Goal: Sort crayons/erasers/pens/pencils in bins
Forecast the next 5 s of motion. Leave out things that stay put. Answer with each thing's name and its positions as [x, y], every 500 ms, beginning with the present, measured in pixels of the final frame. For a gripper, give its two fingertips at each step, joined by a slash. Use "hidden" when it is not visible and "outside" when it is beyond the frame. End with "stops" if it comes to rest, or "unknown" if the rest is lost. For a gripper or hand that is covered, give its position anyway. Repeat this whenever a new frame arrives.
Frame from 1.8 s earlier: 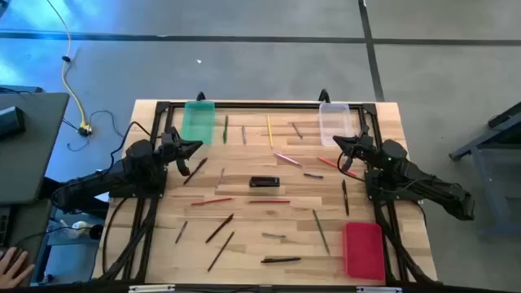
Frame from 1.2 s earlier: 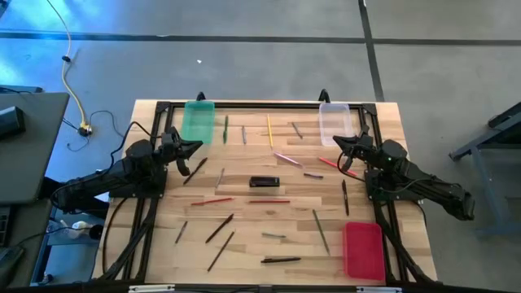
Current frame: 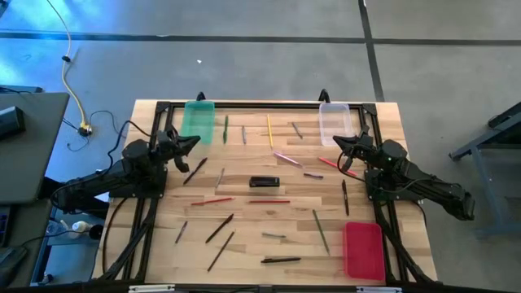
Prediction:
red pencil: [212, 201] [212, 201] [212, 201] [212, 201] [212, 201] [212, 201] [212, 201] [212, 201] [213, 200] [214, 189] [216, 159]
robot's left gripper: [200, 137]/[200, 137] [204, 147]/[204, 147] [214, 157]/[214, 157] [218, 171]/[218, 171] [221, 192]/[221, 192] [223, 199]/[224, 204] [223, 196]/[224, 201] [224, 198]/[224, 200] [225, 198]/[225, 199] [228, 190]/[228, 191] [226, 150]/[226, 151]

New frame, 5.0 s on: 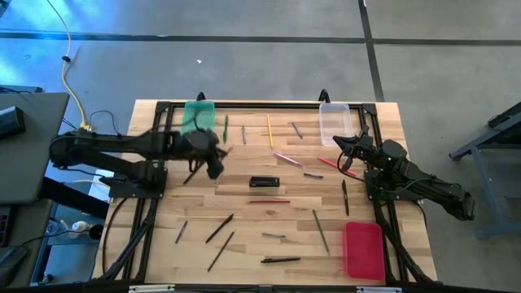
red pencil: [216, 159] [208, 116] [200, 107] [199, 117] [199, 121] [199, 125] stops
robot's left gripper: [226, 150]/[226, 151] [218, 102]/[218, 103] [203, 96]/[204, 96] [203, 108]/[203, 108] [202, 116]/[202, 116] [203, 117]/[203, 117] [203, 111]/[205, 112] [222, 125]/[222, 125] [227, 151]/[227, 151] [223, 165]/[223, 165] [222, 165]/[222, 165]

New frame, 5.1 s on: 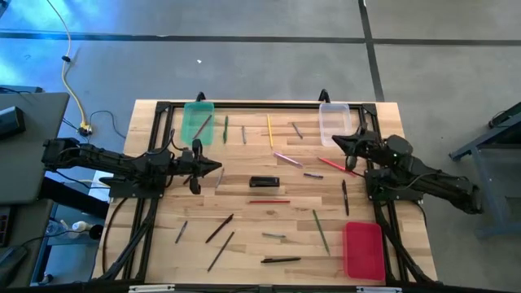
light pink pen: [288, 160] [288, 160] [288, 160] [288, 160] [288, 160] [289, 160] [298, 157] [307, 155] [315, 149] [323, 138] [331, 127]
robot's right gripper: [331, 138]/[331, 138] [316, 146]/[316, 146] [305, 155]/[306, 151] [300, 162]/[302, 156] [297, 166]/[299, 159] [296, 165]/[298, 160] [298, 164]/[298, 163] [299, 159]/[299, 157] [320, 140]/[321, 139] [340, 126]/[341, 126] [339, 131]/[341, 131]

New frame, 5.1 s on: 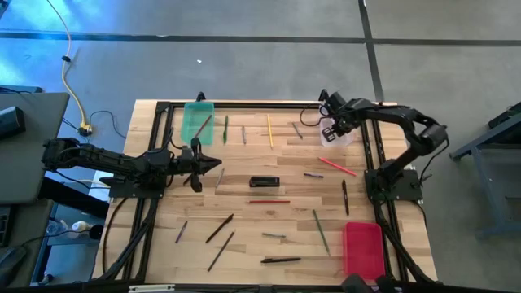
blue-grey crayon: [313, 176] [313, 176] [313, 176] [313, 176] [313, 176] [313, 176] [313, 176] [313, 176] [318, 178] [329, 183] [343, 202]
robot's right gripper: [339, 133]/[340, 132] [337, 134]/[341, 132] [336, 125]/[337, 124] [314, 132]/[314, 132] [310, 158]/[310, 158] [317, 171]/[319, 166] [316, 177]/[317, 171] [315, 178]/[316, 174] [317, 178]/[317, 177] [328, 184]/[328, 183] [340, 211]/[340, 210]

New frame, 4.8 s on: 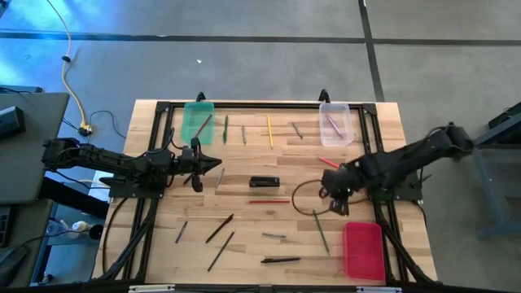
blue-grey crayon: [335, 190] [357, 221] [358, 225] [360, 230] [361, 233] stops
robot's left gripper: [222, 162]/[222, 162] [222, 162]/[222, 162] [222, 162]/[222, 162] [222, 162]/[222, 162] [222, 162]/[222, 162] [222, 162]/[222, 162] [223, 167]/[223, 167] [223, 169]/[223, 169] [224, 182]/[224, 182] [218, 200]/[218, 200] [213, 221]/[213, 222]
robot's right gripper: [332, 197]/[332, 196] [360, 230]/[360, 229] [366, 240]/[366, 239] [361, 239]/[361, 238] [364, 239]/[364, 237] [370, 242]/[370, 239] [353, 227]/[353, 227] [317, 206]/[317, 206] [301, 183]/[301, 183] [300, 169]/[300, 169] [299, 163]/[299, 163]

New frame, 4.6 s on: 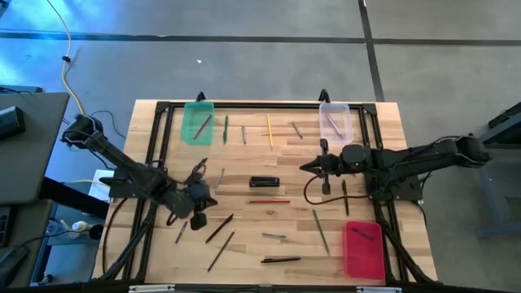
black pen: [219, 229] [219, 229] [219, 229] [219, 229] [219, 229] [223, 230] [232, 225] [241, 220] [251, 214] [256, 199] [265, 182]
robot's left gripper: [217, 204]/[217, 204] [213, 225]/[213, 227] [212, 233]/[215, 240] [207, 232]/[211, 238] [206, 235]/[209, 239] [209, 236]/[209, 236] [212, 232]/[212, 232] [223, 220]/[224, 220] [244, 216]/[244, 216] [255, 201]/[255, 201] [262, 190]/[262, 190]
robot's right gripper: [299, 168]/[299, 168] [299, 163]/[299, 163] [299, 162]/[299, 162] [298, 162]/[298, 162] [298, 162]/[298, 162] [298, 166]/[298, 166] [299, 167]/[299, 167] [299, 163]/[299, 163] [304, 164]/[304, 164] [304, 172]/[304, 172] [287, 178]/[286, 171]

